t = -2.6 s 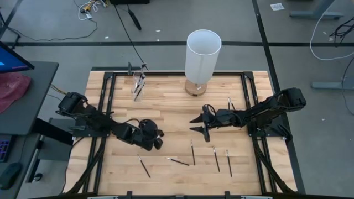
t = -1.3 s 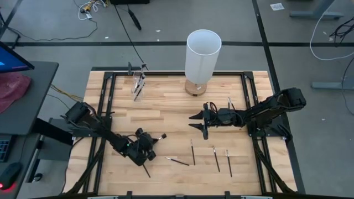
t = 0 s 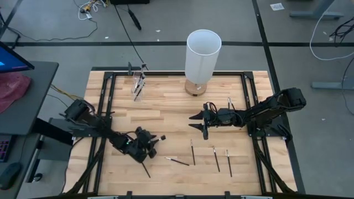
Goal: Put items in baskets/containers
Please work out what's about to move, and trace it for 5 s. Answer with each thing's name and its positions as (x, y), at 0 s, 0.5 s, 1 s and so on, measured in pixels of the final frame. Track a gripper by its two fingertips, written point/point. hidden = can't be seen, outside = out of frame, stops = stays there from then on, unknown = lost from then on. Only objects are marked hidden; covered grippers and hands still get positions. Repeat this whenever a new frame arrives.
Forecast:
robot's left gripper: (156, 136)/(159, 140) (157, 139)/(157, 139) (158, 139)/(158, 139) (158, 140)/(159, 142) (153, 141)/(155, 145) (155, 144)/(155, 145) (156, 144)/(156, 144) (156, 141)/(158, 144) (157, 143)/(158, 144) stops

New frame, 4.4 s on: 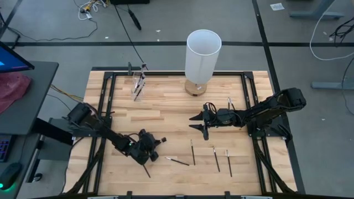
wide black paintbrush: (151, 145) (149, 146) (149, 146) (149, 147) (149, 147) (149, 146) (150, 146) (153, 146) (160, 143) (166, 141) (168, 141)
robot's left gripper: (157, 143)/(158, 144) (159, 142)/(159, 142) (158, 142)/(160, 145) (155, 143)/(156, 147) (155, 143)/(158, 147) (155, 142)/(155, 142) (157, 145)/(157, 145) (161, 142)/(161, 143) (169, 138)/(169, 138) (175, 141)/(175, 141) (175, 141)/(175, 141)
robot's right gripper: (189, 126)/(189, 120) (189, 126)/(189, 120) (189, 126)/(189, 120) (189, 126)/(189, 120) (189, 126)/(189, 120) (189, 126)/(189, 120) (189, 126)/(189, 120) (189, 126)/(189, 120) (190, 134)/(189, 128) (182, 143)/(180, 136) (180, 141)/(179, 139)

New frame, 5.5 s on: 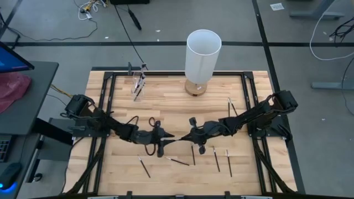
wide black paintbrush: (170, 140) (175, 136) (175, 135) (174, 134) (167, 132) (149, 109) (136, 82) (137, 73) (138, 75) (139, 77) (139, 78)
robot's left gripper: (175, 136)/(175, 140) (177, 132)/(177, 137) (176, 132)/(177, 135) (176, 130)/(176, 133) (173, 129)/(173, 130) (155, 104)/(155, 105) (143, 74)/(143, 75) (142, 61)/(143, 61) (144, 63)/(145, 64) (144, 68)/(144, 69) (141, 69)/(144, 72)
robot's right gripper: (182, 139)/(182, 139) (181, 134)/(181, 134) (181, 133)/(181, 133) (180, 132)/(180, 132) (182, 132)/(182, 129) (187, 132)/(187, 126) stops

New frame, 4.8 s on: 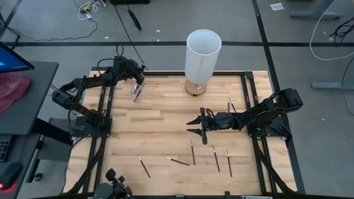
thin black paintbrush: (144, 166) (144, 166) (144, 166) (144, 166) (144, 166) hidden (154, 144) stops
robot's left gripper: (142, 70)/(144, 71) (138, 62)/(141, 66) (150, 95)/(152, 99) (140, 148)/(142, 150) (137, 165)/(145, 166) (139, 163)/(142, 163) (153, 146)/(153, 146) (159, 138)/(159, 138) (159, 137)/(162, 141) (158, 137)/(160, 143) (156, 140)/(156, 140)
robot's right gripper: (187, 130)/(186, 124) (187, 130)/(187, 125) (187, 130)/(187, 125) (187, 128)/(187, 123) (186, 126)/(186, 121) (186, 126)/(187, 121) (186, 126)/(187, 120) (186, 126)/(187, 120) (186, 126)/(186, 120) (186, 125)/(186, 119) (185, 123)/(186, 117)

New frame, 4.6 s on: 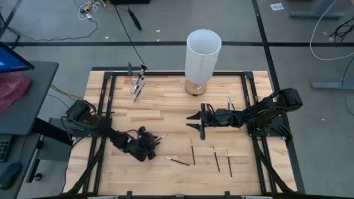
thin black paintbrush: (155, 142) (156, 141) (157, 141) (161, 135) (166, 133) (166, 133) (171, 132) (172, 132) (170, 132) (145, 104) (137, 93)
robot's left gripper: (158, 137)/(160, 142) (156, 140)/(156, 140) (160, 140)/(160, 140) (167, 132)/(167, 132) (174, 129)/(174, 130) (174, 130)/(174, 131) (177, 125)/(179, 132) (183, 127)/(184, 131) (180, 128)/(180, 129) (154, 97)/(154, 98) (140, 85)/(141, 85)
robot's right gripper: (186, 124)/(186, 118) (185, 123)/(186, 117) (186, 126)/(186, 120) (188, 135)/(188, 130) (175, 131)/(175, 126) (175, 130)/(175, 130) (178, 127)/(178, 127) (178, 127)/(178, 127) (182, 127)/(182, 123) (188, 122)/(189, 116) (187, 121)/(188, 115)

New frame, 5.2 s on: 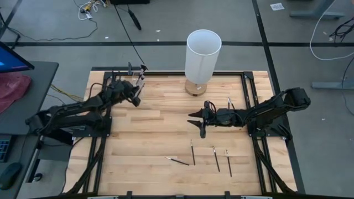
thin black paintbrush: (229, 163) (229, 163) (229, 163) (229, 163) (229, 163) (229, 163) hidden (225, 160) (224, 159) (223, 158) (219, 157)
robot's left gripper: (139, 88)/(139, 88) (137, 90)/(139, 92) (140, 85)/(143, 87) (156, 105)/(156, 107) (165, 118)/(166, 121) (166, 123)/(166, 125) stops
robot's right gripper: (187, 121)/(188, 115) (187, 121)/(188, 115) (196, 122)/(198, 117) (209, 135)/(211, 131) (226, 156)/(228, 152) (230, 159)/(233, 155) (222, 162)/(225, 158) (230, 153)/(233, 151) (227, 157)/(235, 154) (224, 154)/(229, 153) (218, 148)/(220, 147)

